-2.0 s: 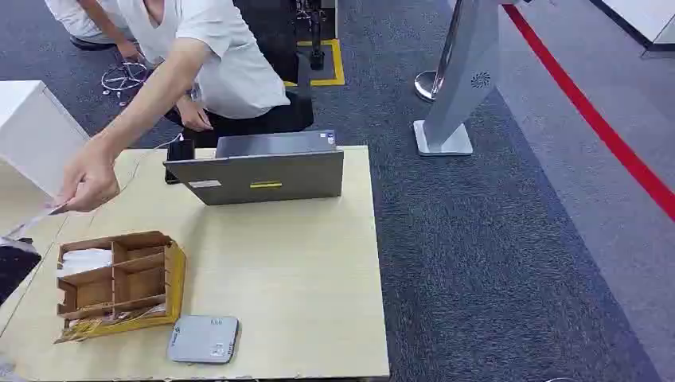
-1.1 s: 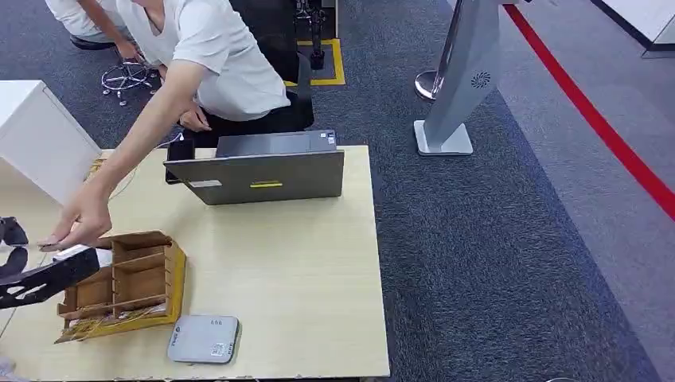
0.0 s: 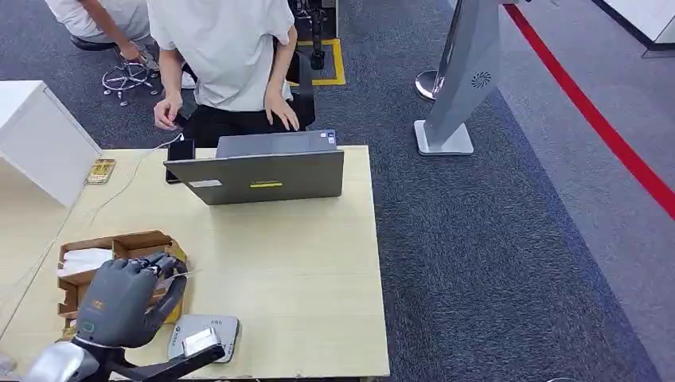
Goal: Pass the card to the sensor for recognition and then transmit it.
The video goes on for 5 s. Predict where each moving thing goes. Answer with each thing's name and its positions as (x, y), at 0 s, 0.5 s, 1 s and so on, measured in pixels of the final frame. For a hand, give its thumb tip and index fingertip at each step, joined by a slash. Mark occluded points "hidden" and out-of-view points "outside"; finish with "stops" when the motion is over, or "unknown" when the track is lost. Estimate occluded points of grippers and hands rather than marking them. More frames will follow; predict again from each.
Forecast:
white card: (181, 275) hidden hidden hidden (70, 165) (24, 135) (96, 113) (189, 121) (221, 128) hidden (140, 137)
robot hand: (181, 276)/(177, 264) (192, 298)/(188, 284) (203, 319)/(199, 305) (181, 285)/(177, 273) (65, 171)/(61, 158) (18, 142)/(15, 130) (66, 160)/(39, 85) (119, 262)/(92, 188) (122, 329)/(92, 260) (106, 347)/(71, 284) (117, 340)/(85, 279)
human hand on the left: (172, 119)/(174, 129) (176, 127)/(169, 137) (180, 135)/(163, 145) (185, 140)/(163, 147) (189, 139)/(169, 147) (194, 133)/(170, 147) (180, 132)/(167, 147) (214, 125)/(209, 135) (220, 127)/(219, 135) (207, 130)/(204, 140) (161, 129)/(162, 139)
human hand on the right: (271, 122)/(288, 129) (278, 126)/(292, 134) (284, 130)/(297, 138) (285, 133)/(297, 140) (219, 72)/(213, 83) (37, 156)/(34, 121) (114, 109)/(111, 115) (200, 115)/(200, 122) (211, 118)/(211, 130) (189, 131)/(193, 145) (185, 132)/(189, 146)
background person's hand: (142, 57)/(139, 63) (144, 55)/(140, 62) (145, 53)/(141, 60) (145, 55)/(141, 61) (145, 57)/(140, 63) (142, 57)/(137, 63) (138, 55)/(134, 61) (131, 58)/(126, 64) (133, 57)/(120, 64) (138, 51)/(129, 58) (139, 49)/(134, 56)

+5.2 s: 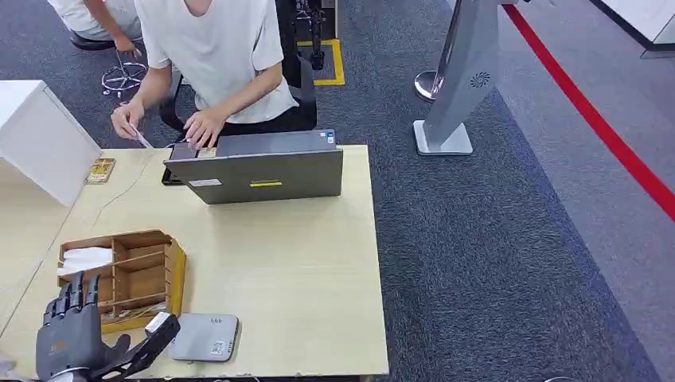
white card: (140, 137) (125, 164) stops
gold patterned card: (129, 314) (129, 314) (132, 313) (132, 310) (118, 276) (88, 201) (45, 128) (145, 154) (145, 167) (150, 180) (152, 185)
robot hand: (125, 336)/(97, 274) (130, 331)/(106, 276) (128, 324)/(115, 292) (122, 315)/(118, 301) (105, 281)/(101, 266) (72, 207)/(70, 194) (25, 135)/(23, 123) (81, 164)/(16, 68) (23, 237)/(0, 195) outside outside
human hand on the left: (134, 128)/(138, 138) (138, 149)/(131, 154) (155, 145)/(156, 153) (162, 145)/(170, 154) (155, 149)/(165, 157) (112, 146)/(124, 153) (32, 121)/(44, 133) (143, 151)/(137, 153) (146, 156)/(139, 166) (159, 166)/(149, 181) (162, 163)/(157, 177)
human hand on the right: (185, 128)/(188, 141) (184, 125)/(187, 140) (236, 127)/(242, 138) (288, 133)/(298, 142) stops
background person's hand: (139, 51)/(134, 57) (140, 51)/(134, 57) (140, 51)/(134, 57) (141, 51)/(136, 57) (140, 51)/(135, 57) (135, 48)/(130, 54) (129, 38)/(124, 44) (140, 51)/(135, 57) stops

